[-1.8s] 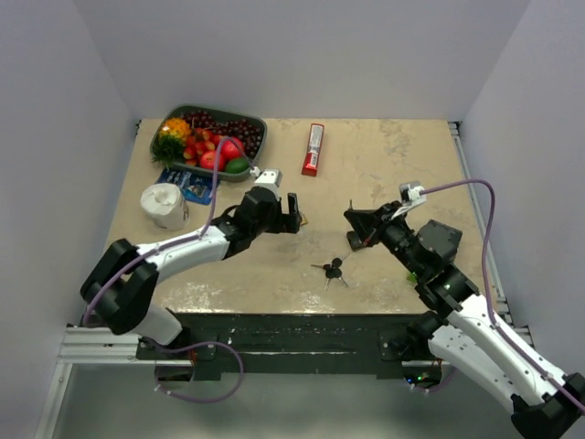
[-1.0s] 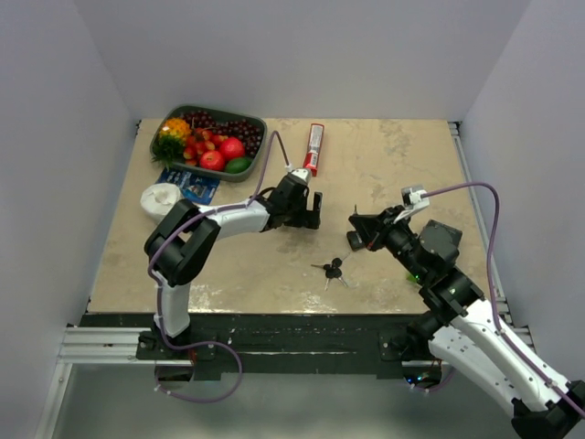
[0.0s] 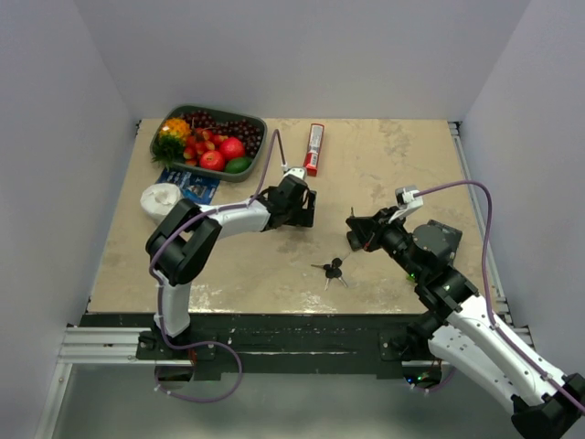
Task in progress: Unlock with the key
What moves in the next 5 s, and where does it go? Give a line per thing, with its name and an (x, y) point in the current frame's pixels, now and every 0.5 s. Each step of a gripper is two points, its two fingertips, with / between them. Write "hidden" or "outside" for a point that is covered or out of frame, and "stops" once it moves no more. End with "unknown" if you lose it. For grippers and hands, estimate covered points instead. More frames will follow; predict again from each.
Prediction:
small silver key: (352, 213) (352, 213) (350, 214) (344, 218) (323, 233) (313, 241) (307, 239) stops
robot's left gripper: (283, 216)/(310, 219) (287, 218)/(306, 221) (291, 218)/(305, 221) (295, 218)/(305, 219) (296, 224)/(305, 222) (298, 221)/(306, 217) (302, 226)/(310, 223) stops
robot's right gripper: (348, 219)/(349, 218) (348, 218)/(349, 218) (345, 220)/(346, 220) (343, 223)/(344, 223) (318, 239)/(319, 239) (311, 248)/(312, 248) (305, 245)/(306, 244) stops

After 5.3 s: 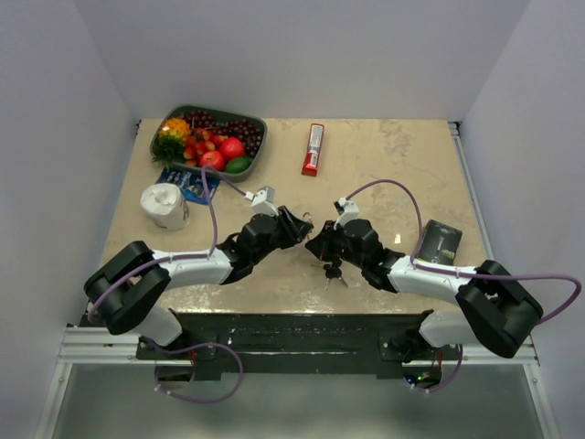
robot's right gripper: (307, 243)/(308, 243) (307, 244)/(308, 244) (307, 244)/(308, 244) (309, 242)/(310, 242) (310, 243)/(311, 243) (311, 242)/(312, 242) (312, 244)/(313, 243) (309, 245)/(310, 245) (308, 245)/(308, 245) (313, 245)/(314, 244) (314, 238)/(327, 227)

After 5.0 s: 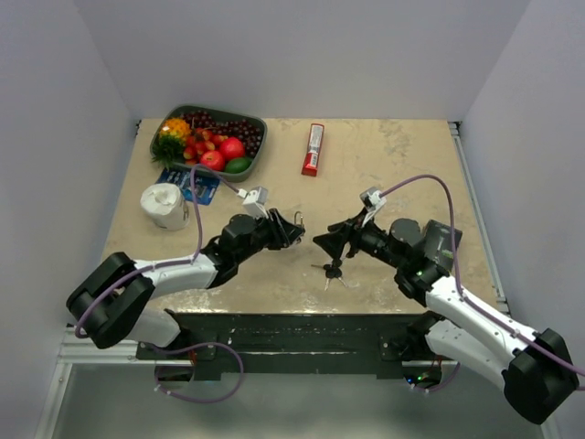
small brass padlock: (298, 226) (295, 232) (296, 244) (296, 247) (296, 245) (294, 241) (291, 237) (287, 230) (283, 228) (278, 229) (269, 246)
small silver key: (298, 241) (290, 246) (289, 256) (288, 259) (288, 257) (286, 252) (283, 248) (279, 243) hidden hidden (257, 262)
robot's left gripper: (294, 229)/(302, 228) (295, 229)/(300, 234) (296, 244)/(295, 251) (296, 245)/(294, 252) (296, 245)/(294, 252) (294, 245)/(293, 251) (290, 236)/(292, 243) (280, 227)/(287, 234) (275, 225)/(283, 232) (267, 226)/(276, 232) (258, 248)/(268, 252)
robot's right gripper: (314, 238)/(327, 227) (303, 211)/(316, 195) (298, 228)/(305, 208) (300, 244)/(303, 223) (301, 246)/(302, 232) (304, 240)/(304, 237) (304, 235)/(304, 234) (299, 227)/(299, 227) (295, 226)/(295, 226) (293, 230)/(301, 225) (298, 226)/(309, 218)

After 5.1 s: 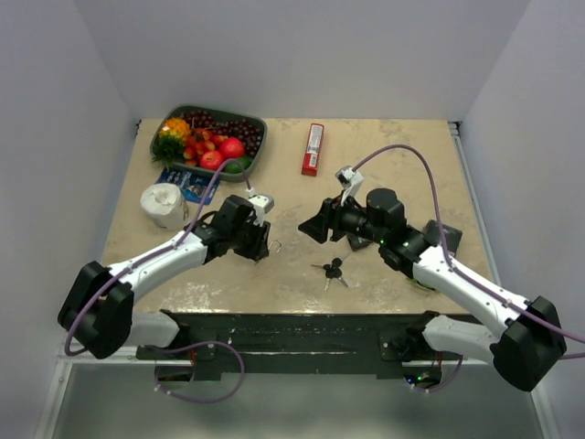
small brass padlock: (268, 249) (263, 228) (251, 220) (247, 221) stops
small silver key: (257, 262) (254, 241) (245, 231) stops
robot's left gripper: (257, 248)/(267, 252) (251, 230)/(262, 233) (244, 220)/(255, 222) (238, 221)/(249, 222) (232, 219)/(254, 222) (243, 196)/(272, 208) (275, 190)/(299, 209) (277, 193)/(301, 211) (276, 193)/(301, 211) (271, 189)/(296, 205) (270, 189)/(296, 204)
robot's right gripper: (299, 226)/(310, 219) (313, 230)/(326, 223) (316, 235)/(329, 228) (317, 237)/(331, 230) (317, 237)/(331, 230) (322, 232)/(341, 226) (344, 228)/(365, 228) (324, 262)/(343, 256) (314, 266)/(333, 255) (314, 272)/(331, 262) (321, 269)/(333, 263)

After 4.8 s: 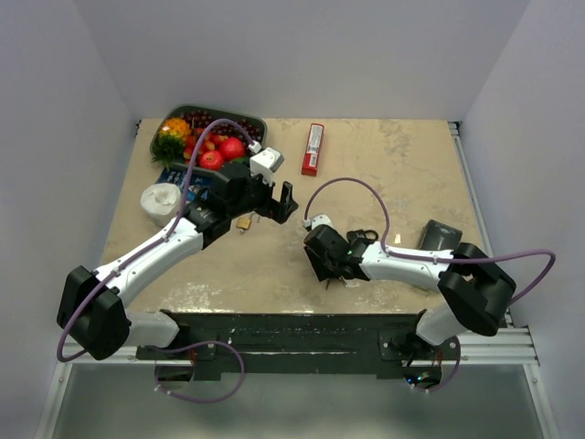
bunch of black-headed keys: (332, 272) (332, 272) (327, 265) (319, 255) (301, 255) (302, 249) stops
robot's left gripper: (271, 189)/(296, 204) (269, 188)/(296, 204) (269, 188)/(295, 203) (289, 195)/(306, 216) (307, 215)/(308, 241) (309, 226)/(307, 245) (309, 231)/(307, 246) (309, 238)/(309, 240) (310, 238)/(310, 238) stops
robot's right gripper: (320, 270)/(333, 263) (322, 267)/(329, 264) (319, 259)/(326, 256) (316, 254)/(323, 251) (303, 253)/(306, 251) (302, 248)/(304, 246) (305, 246)/(306, 244) (305, 246)/(306, 244) (307, 246)/(308, 246) (316, 247)/(323, 238) (303, 254)/(309, 246)

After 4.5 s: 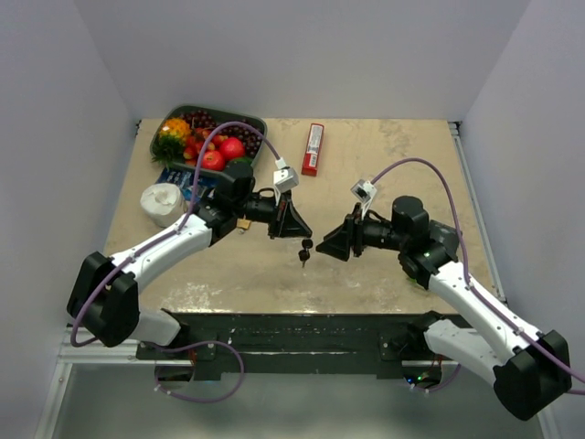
bunch of black-headed keys: (305, 251) (306, 251) (306, 251) (306, 251) (322, 234) (351, 222) (376, 217) (389, 216) (388, 218) stops
robot's left gripper: (311, 233)/(312, 234) (313, 234)/(313, 235) (312, 235)/(312, 236) (312, 235)/(312, 235) (306, 214)/(312, 239) (305, 214)/(316, 240) (335, 233)/(345, 259) (348, 225)/(361, 249) (351, 227)/(363, 248) (353, 230)/(363, 245) (307, 224)/(324, 231)
robot's right gripper: (316, 247)/(323, 238) (304, 254)/(310, 246) (305, 247)/(306, 245) (305, 245)/(306, 244) (318, 231)/(319, 230) (351, 217)/(353, 217) (378, 208)/(379, 208) (392, 208)/(394, 208) (392, 210)/(393, 210) stops

